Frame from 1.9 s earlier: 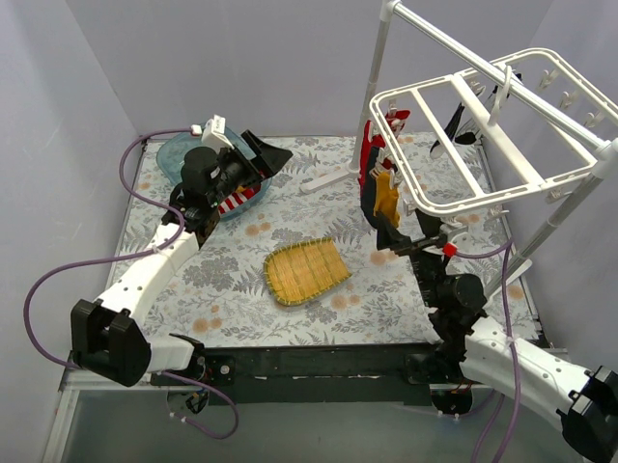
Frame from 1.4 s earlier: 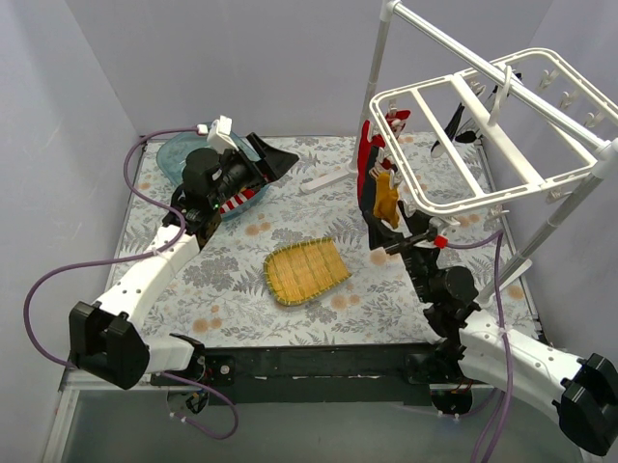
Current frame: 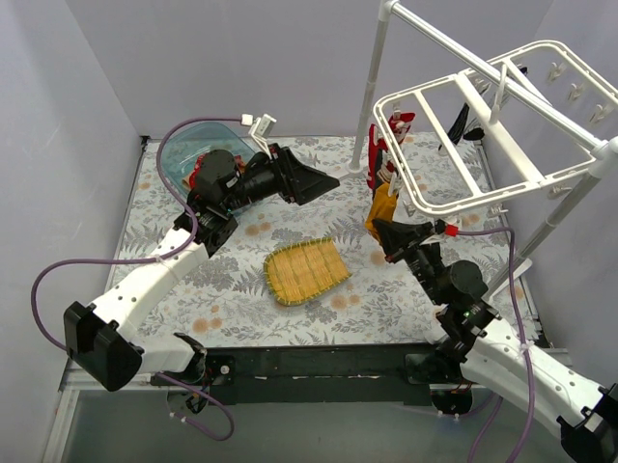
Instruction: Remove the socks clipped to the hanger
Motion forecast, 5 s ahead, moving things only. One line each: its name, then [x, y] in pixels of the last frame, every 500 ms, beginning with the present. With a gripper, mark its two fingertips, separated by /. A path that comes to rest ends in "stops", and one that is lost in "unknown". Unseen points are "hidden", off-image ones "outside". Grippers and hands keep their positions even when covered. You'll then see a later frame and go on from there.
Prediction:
orange sock: [380, 211] [379, 205] [373, 207] [370, 208] [368, 206] [368, 203] hidden hidden hidden hidden hidden
navy patterned sock: [381, 175] [369, 187] [370, 185] [371, 183] [370, 182] hidden hidden hidden hidden hidden hidden
robot's left gripper: [327, 175]/[339, 180] [362, 177]/[372, 183] [385, 181]/[398, 186] [382, 182]/[397, 187] [368, 176]/[386, 180] [364, 167]/[388, 173] [365, 169]/[391, 176] [359, 150]/[389, 156] [359, 150]/[393, 157] [362, 151]/[385, 155] [376, 152]/[379, 152]
robot's right gripper: [375, 218]/[375, 218] [374, 211]/[374, 211] [362, 211]/[362, 211] [360, 211]/[360, 211] [358, 209]/[358, 209] [354, 202]/[354, 202] stops

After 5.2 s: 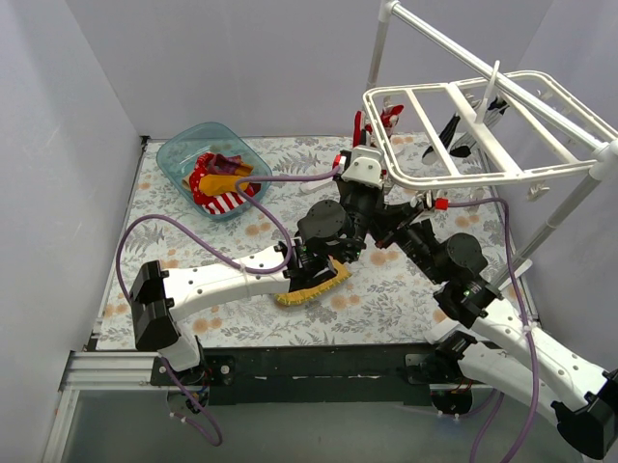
orange sock: hidden hidden [376, 207] [372, 209] [376, 217] [379, 224] [375, 225] stops
robot's left gripper: [377, 153]/[381, 154] [379, 156]/[383, 157] [381, 158]/[384, 159] [372, 159]/[386, 163] [351, 158]/[367, 164] [356, 165]/[363, 171] [369, 177]/[369, 182] [384, 185]/[382, 186] [390, 176]/[385, 178] [398, 180]/[394, 180] [398, 179]/[393, 181]
robot's right gripper: [357, 204]/[357, 204] [363, 208]/[363, 208] [366, 209]/[366, 209] [363, 213]/[363, 213] [374, 221]/[374, 221] [371, 229]/[371, 229] [363, 235]/[363, 235] stops

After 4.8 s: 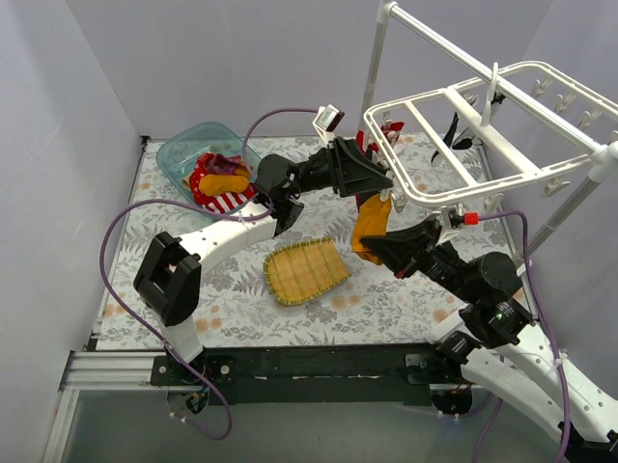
orange sock: [371, 228] [370, 229] [369, 231] [370, 232] [371, 233] [371, 238] [368, 244] [365, 250] [364, 256] [359, 244] [309, 194]
robot's left gripper: [399, 180]/[393, 181] [398, 179]/[393, 181] [398, 179]/[395, 180] [398, 178]/[396, 178] [394, 181]/[392, 182] [383, 196]/[385, 198] [387, 194]/[389, 195] [375, 208]/[381, 212] [375, 235]/[382, 241] [375, 230]/[376, 230] [304, 169]/[305, 168]
robot's right gripper: [361, 236]/[361, 236] [361, 235]/[361, 235] [360, 237]/[360, 237] [361, 240]/[361, 240] [363, 242]/[363, 242] [364, 244]/[364, 244] [356, 253]/[356, 253] [357, 256]/[357, 256] [356, 256]/[356, 256] [356, 258]/[359, 255] [362, 258]/[376, 247]

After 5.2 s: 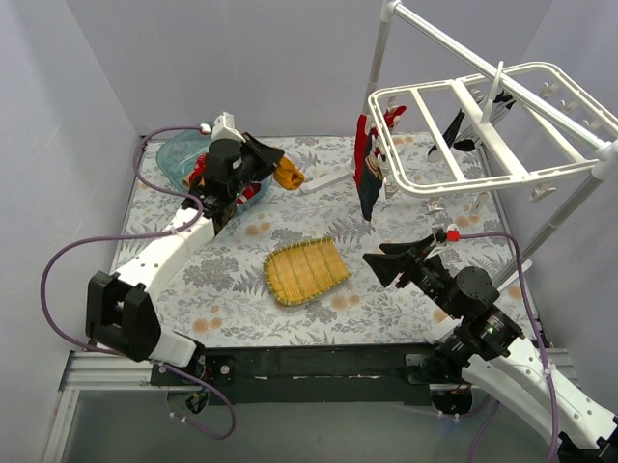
orange sock: [286, 172] [258, 161] [247, 174] [245, 174] [245, 174] [245, 174] hidden [245, 174] hidden hidden [245, 174]
navy patterned sock: [371, 182] [371, 182] [371, 181] [370, 181] [371, 182] [368, 185] [366, 193] [364, 207] [363, 219] [363, 223] [363, 225]
robot's left gripper: [280, 152]/[282, 151] [233, 146]/[235, 145] [222, 170]/[242, 150] [218, 132]/[240, 111] [247, 120]/[269, 107] [257, 129]/[278, 122] [287, 161]/[308, 161] [318, 180]/[339, 184] [331, 174]/[351, 178] [353, 159]/[369, 161] [366, 158]/[374, 158]
robot's right gripper: [364, 253]/[379, 245] [367, 244]/[385, 237] [367, 240]/[388, 236] [366, 237]/[389, 235] [362, 215]/[390, 213] [348, 188]/[373, 185] [352, 191]/[352, 191] [345, 219]/[345, 219] [342, 242]/[342, 242] [344, 246]/[344, 246] [345, 247]/[345, 247]

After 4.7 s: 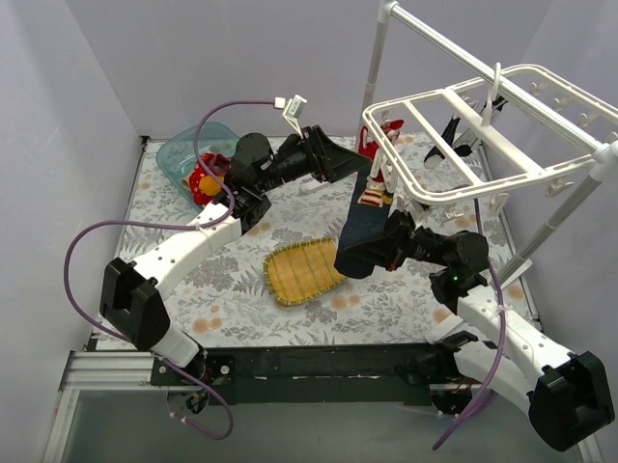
navy patterned sock: [363, 224] [363, 227] [363, 227] [363, 227] [363, 228] [363, 229] [365, 233] [364, 247] [362, 266] [361, 268] [361, 272]
robot's left gripper: [359, 157]/[370, 159] [371, 161]/[377, 158] [375, 157]/[377, 152] [380, 159]/[381, 153] [383, 158]/[383, 153] [387, 157]/[387, 153] [388, 155]/[388, 154] [389, 154]/[389, 151] [370, 170]/[375, 167] [341, 213]/[350, 215] [331, 256]/[336, 251]
robot's right gripper: [344, 247]/[344, 247] [346, 248]/[346, 248] [346, 249]/[346, 249] [346, 249]/[346, 249] [346, 250]/[346, 250] [346, 250]/[346, 250] [347, 252]/[347, 252] [348, 260]/[348, 260] [347, 260]/[347, 260] [346, 261]/[346, 261] [344, 271]/[344, 271]

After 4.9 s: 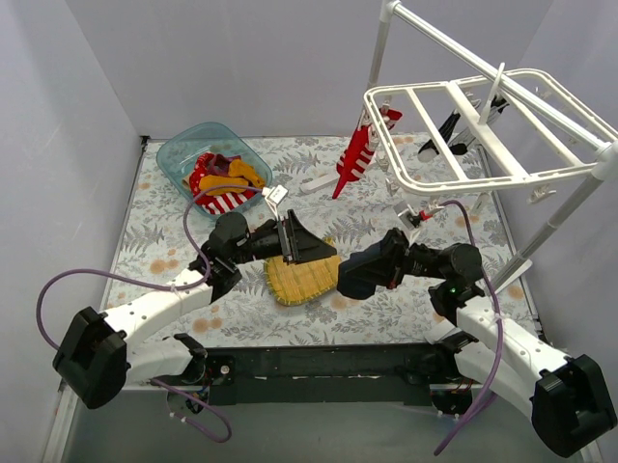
navy patterned sock: [362, 272] [356, 275] [354, 275] [353, 274] [354, 272] [354, 272] [355, 268] [330, 235] [272, 187] [240, 178] [233, 181]
robot's left gripper: [330, 253]/[336, 249] [348, 261]/[349, 256] [354, 255]/[354, 254] [358, 255]/[360, 255] [360, 253]/[364, 254] [359, 253]/[365, 253] [358, 247]/[360, 247] [337, 225]/[338, 225] [265, 154]/[266, 153] [223, 166]/[225, 164] [208, 158]/[229, 136]
robot's right gripper: [345, 270]/[345, 270] [338, 278]/[338, 278] [336, 281]/[336, 281] [335, 280]/[335, 280] [334, 279]/[334, 279] [334, 280]/[334, 280] [334, 279]/[334, 278] [341, 266]/[351, 247] [345, 260]/[362, 247] [349, 262]/[368, 251] [350, 262]/[370, 253]

